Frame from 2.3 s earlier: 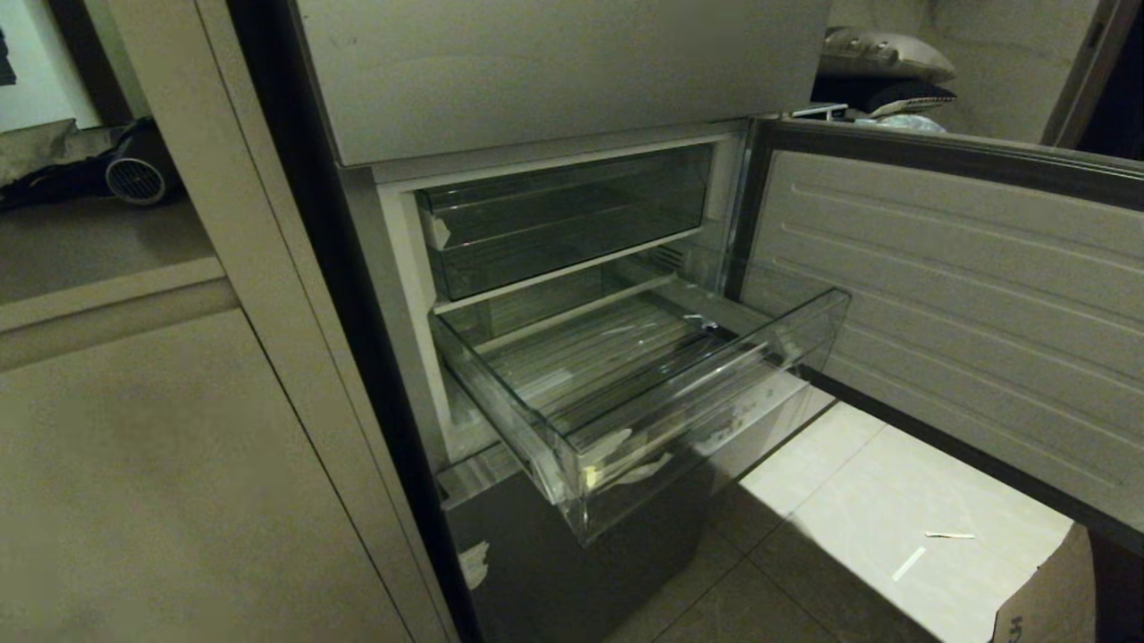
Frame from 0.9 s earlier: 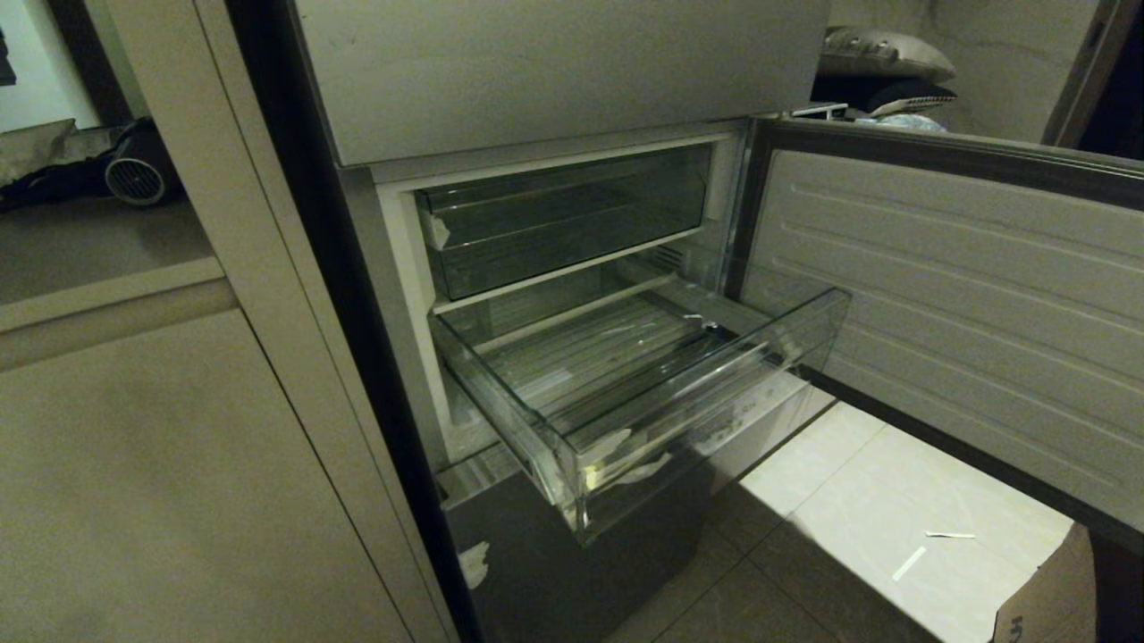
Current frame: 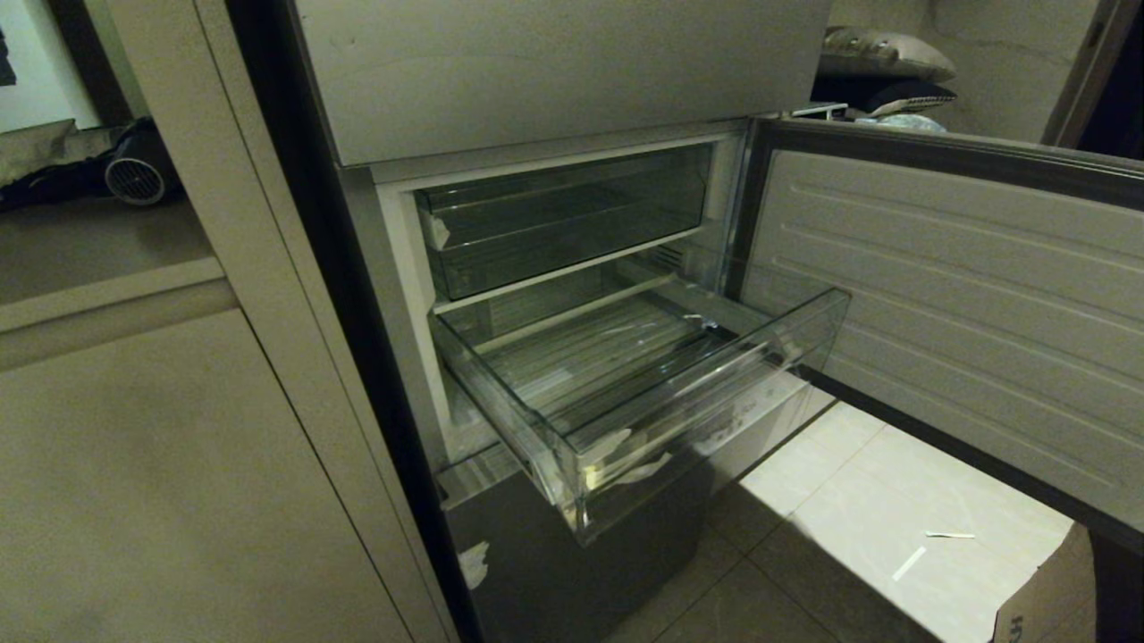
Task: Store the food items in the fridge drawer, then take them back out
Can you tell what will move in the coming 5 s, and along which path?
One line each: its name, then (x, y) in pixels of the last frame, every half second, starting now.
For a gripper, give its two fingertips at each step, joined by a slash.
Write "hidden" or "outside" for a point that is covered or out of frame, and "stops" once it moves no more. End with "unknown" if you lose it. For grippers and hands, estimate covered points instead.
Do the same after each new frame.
green bell pepper: hidden hidden hidden hidden hidden hidden hidden hidden (1137, 343) (1113, 347) (1104, 389)
clear plastic fridge drawer: (640, 388) (640, 388) (640, 388) (640, 388) (662, 388) (768, 398) (925, 430) (976, 445) stops
robot's right gripper: outside outside outside outside outside outside outside outside (1142, 323)/outside (1081, 316)/outside (1060, 322)/(1142, 324)

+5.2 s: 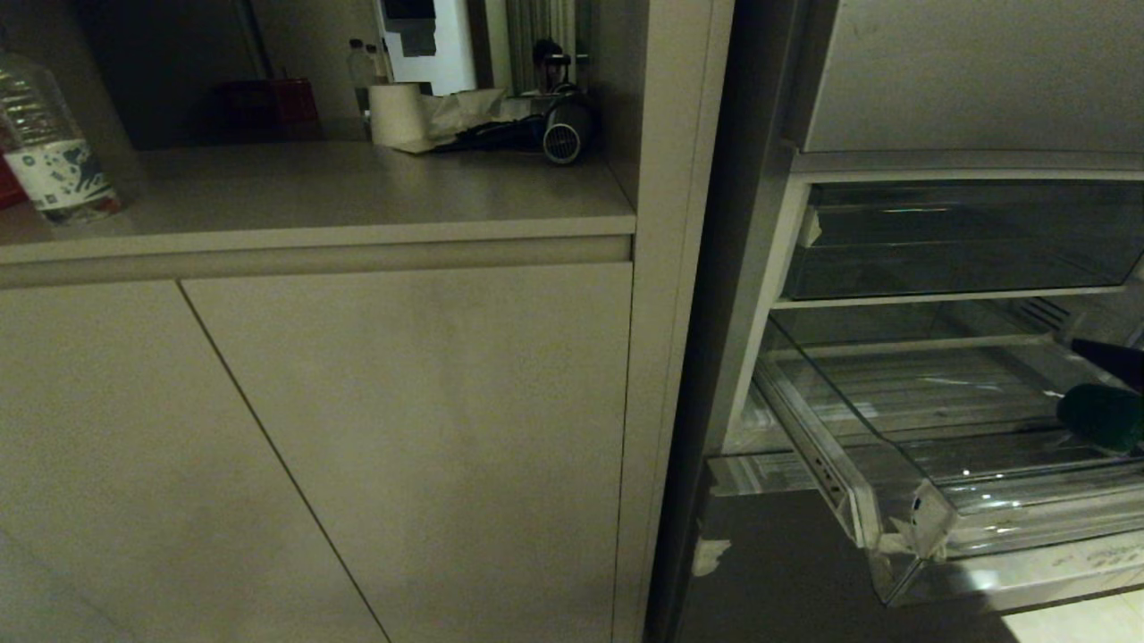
green bell pepper: (1103, 416) (1111, 421) (1049, 400) (982, 376) (821, 346) (643, 320) (490, 323) (477, 325) (465, 327) (465, 327) (446, 328)
potato: hidden hidden hidden hidden hidden hidden (1135, 370) (1121, 365) (1106, 361) (1106, 361) (1087, 361)
clear plastic fridge drawer: (976, 445) (976, 445) (932, 431) (885, 417) (728, 400) (544, 390) (357, 411) (340, 415) (322, 420) (322, 420) (299, 421)
robot's right gripper: (1062, 319)/outside outside outside outside outside outside outside outside outside stops

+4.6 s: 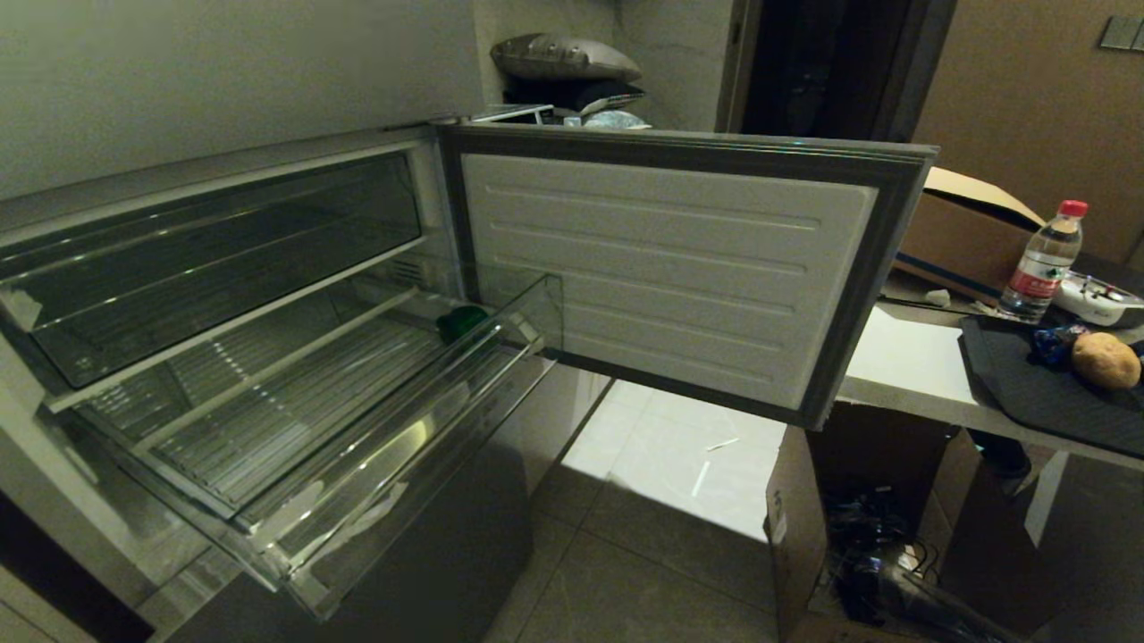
green bell pepper: (465, 327) (442, 328) (416, 329) (375, 330) (356, 330) stops
potato: (1106, 361) (1082, 361) (1054, 361) (1012, 362) (992, 363) stops
clear plastic fridge drawer: (322, 420) (293, 421) (264, 422) (233, 422) (218, 422) stops
robot's right gripper: outside outside outside outside outside outside (1120, 404)/outside (1059, 355)/(1142, 370) (981, 327)/(1061, 335) (958, 309)/(1038, 314) (935, 309)/(1010, 313)

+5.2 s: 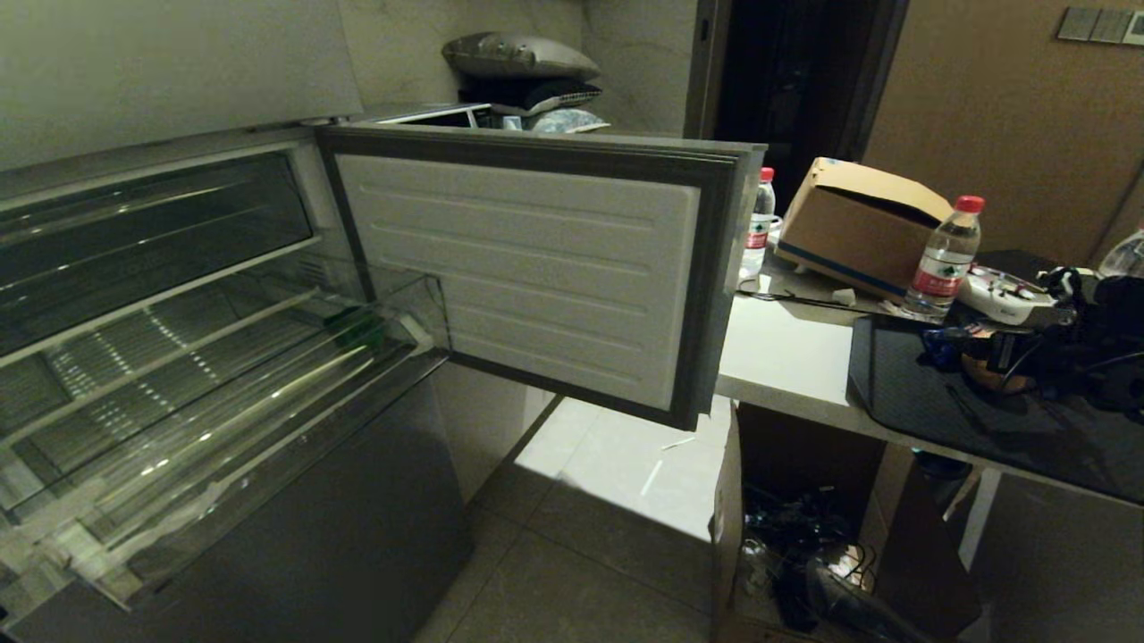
green bell pepper: (356, 330) (356, 330) (356, 330) (356, 330) (356, 330) (356, 330) (367, 329) (454, 314) (610, 303) (764, 311) (820, 318)
potato: (996, 364) (995, 364) (994, 364) (1031, 393) (1093, 440) (1123, 537) (1127, 593) (1130, 595) (1126, 595) (1111, 585) (1037, 503)
clear plastic fridge drawer: (218, 422) (218, 422) (218, 422) (218, 422) (218, 422) (218, 422) (228, 415) (327, 383) (509, 352) (683, 344) (743, 345)
robot's right gripper: (930, 316)/(1004, 321) (922, 329)/(994, 335) (940, 325)/(981, 328) (953, 323)/(994, 326) (1028, 356)/(1083, 361) (1076, 505)/outside (1092, 567)/outside (1097, 567)/outside (1096, 568)/outside (1072, 569)/(1142, 560) (983, 430)/(1037, 410)

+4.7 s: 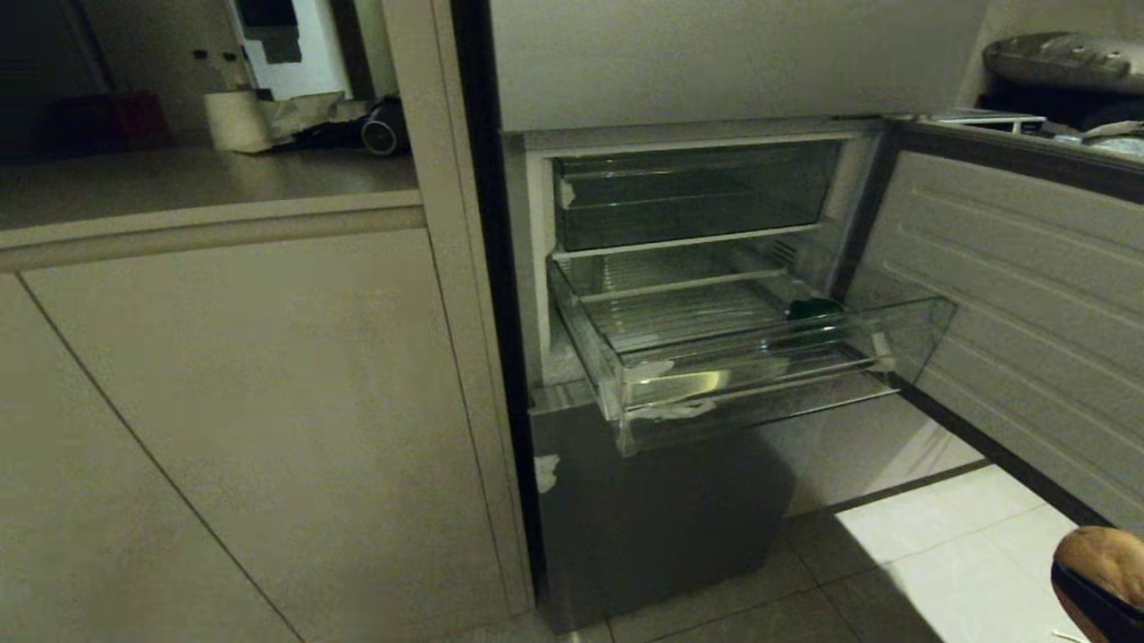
green bell pepper: (815, 318) (822, 319) (829, 319) (835, 320) (835, 320) (835, 320) (835, 320) (835, 320) (824, 312) (800, 288) hidden
potato: (1103, 579) (1005, 465) (906, 352) (814, 266) (747, 294) (693, 320) (689, 338) (656, 335) (647, 327) (625, 301) (608, 282)
clear plastic fridge drawer: (738, 345) (745, 345) (752, 345) (758, 345) (758, 345) (758, 345) (758, 345) (758, 345) (747, 334) (724, 311) (708, 294)
robot's right gripper: (1051, 544)/(1117, 528) (945, 362)/(995, 346) (825, 248)/(865, 238) (776, 226)/(813, 219) (754, 231)/(806, 222) (782, 223)/(832, 218) (883, 319)/(884, 319) (859, 354)/(861, 354) (802, 334)/(804, 334) (745, 283)/(746, 283) (720, 248)/(721, 249)

